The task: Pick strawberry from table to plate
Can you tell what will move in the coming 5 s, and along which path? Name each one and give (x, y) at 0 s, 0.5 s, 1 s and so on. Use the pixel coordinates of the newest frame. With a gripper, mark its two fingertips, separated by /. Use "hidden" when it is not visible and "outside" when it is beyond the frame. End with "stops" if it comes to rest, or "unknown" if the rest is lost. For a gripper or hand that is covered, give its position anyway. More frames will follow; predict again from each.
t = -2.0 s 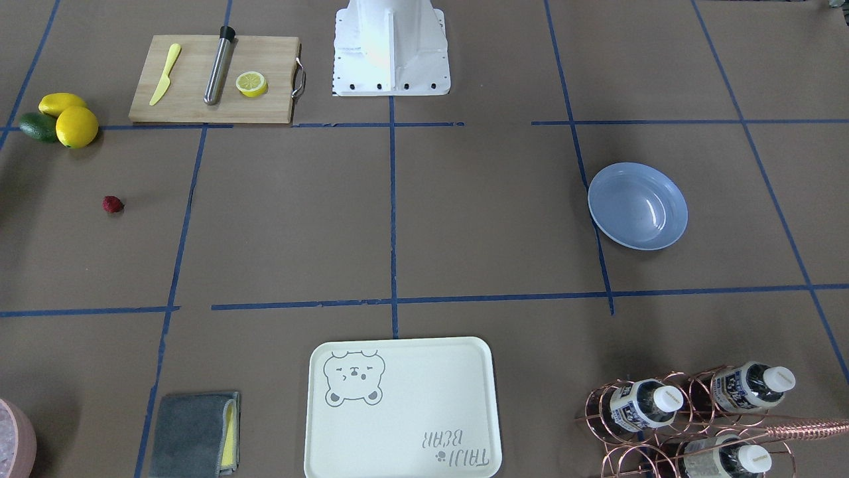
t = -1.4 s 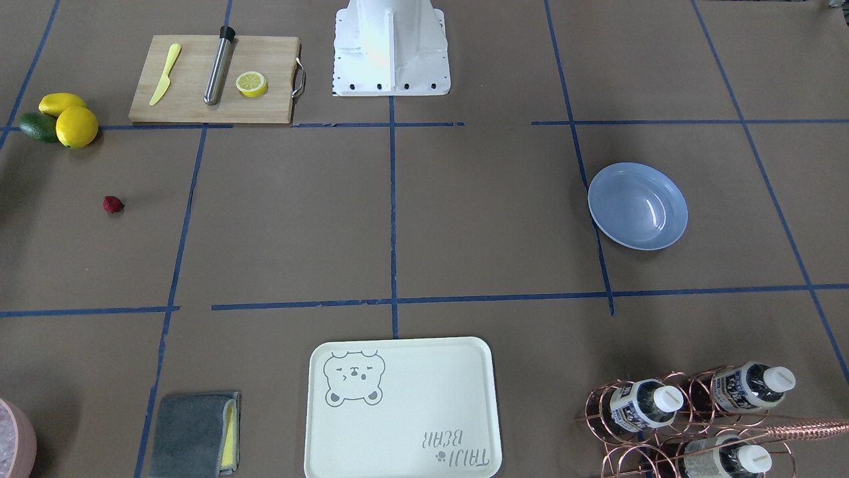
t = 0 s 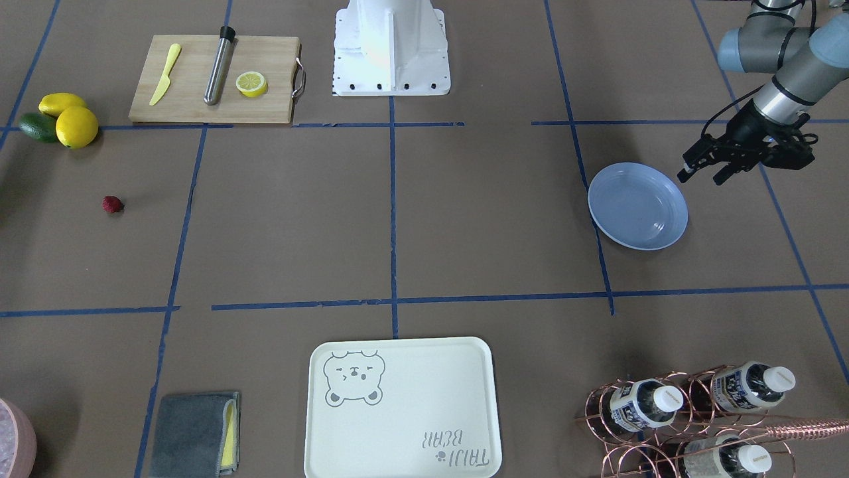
blue plate: (638, 206) (638, 206) (638, 206) (631, 206) (594, 206) (558, 207) (462, 203) (400, 199) (387, 198) (393, 207) (393, 207)
robot's left gripper: (713, 183)/(680, 180) (699, 200)/(669, 198) (690, 202)/(667, 201) (680, 203)/(673, 203) (668, 192)/(666, 192) (635, 190)/(633, 190) (493, 191)/(491, 192) (437, 179)/(435, 179) (435, 184)/(433, 184) (451, 185)/(432, 188) (484, 176)/(441, 182)
robot's right gripper: outside outside outside outside outside outside outside outside (14, 196)/outside (41, 198)/outside (85, 195)/(35, 197)

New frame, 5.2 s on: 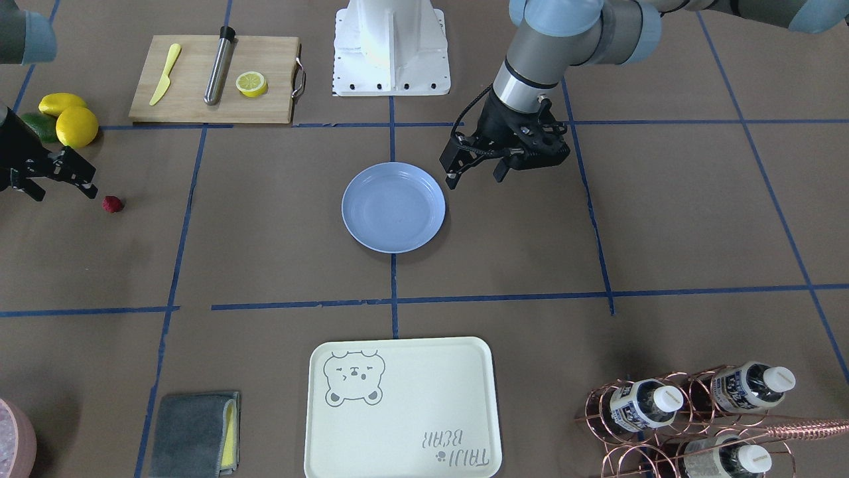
red strawberry: (113, 204) (113, 204) (113, 204) (113, 204) (112, 204) (112, 204) (116, 202) (151, 192) (186, 183) (225, 174) (326, 173)
robot's left gripper: (496, 179)/(452, 185) (530, 187)/(484, 194) (533, 187)/(487, 194) (534, 187)/(488, 194) (534, 188)/(488, 195) (534, 188)/(488, 195) (536, 188)/(490, 195) (536, 188)/(491, 195) (550, 191)/(504, 198) (643, 213)/(590, 217) (765, 222)/(703, 221)
robot's right gripper: (93, 196)/(44, 198) (119, 205)/(75, 208) (131, 202)/(87, 206) (134, 200)/(94, 204) (128, 201)/(101, 203) (127, 203)/(100, 205) (122, 205)/(97, 206) (119, 205)/(102, 206) (123, 191)/(107, 192) (238, 177)/(220, 178) (353, 174)/(336, 174)

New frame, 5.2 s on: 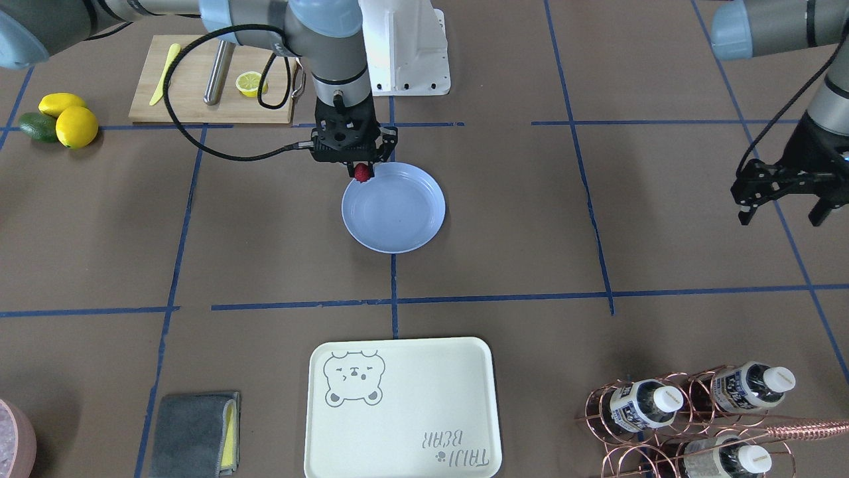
red strawberry: (361, 173) (385, 192) (401, 204) (413, 211) (425, 219) stops
robot's left gripper: (807, 223)/(742, 221) outside/(821, 213) outside/(838, 212) outside/(840, 214) outside/(840, 214) outside/(848, 213) outside outside outside stops
robot's right gripper: (371, 177)/(353, 177) (402, 198)/(386, 199) (402, 209)/(387, 209) (407, 212)/(390, 212) (418, 210)/(378, 210) (396, 201)/(346, 202) (238, 198)/(177, 204) (19, 203)/outside outside outside outside

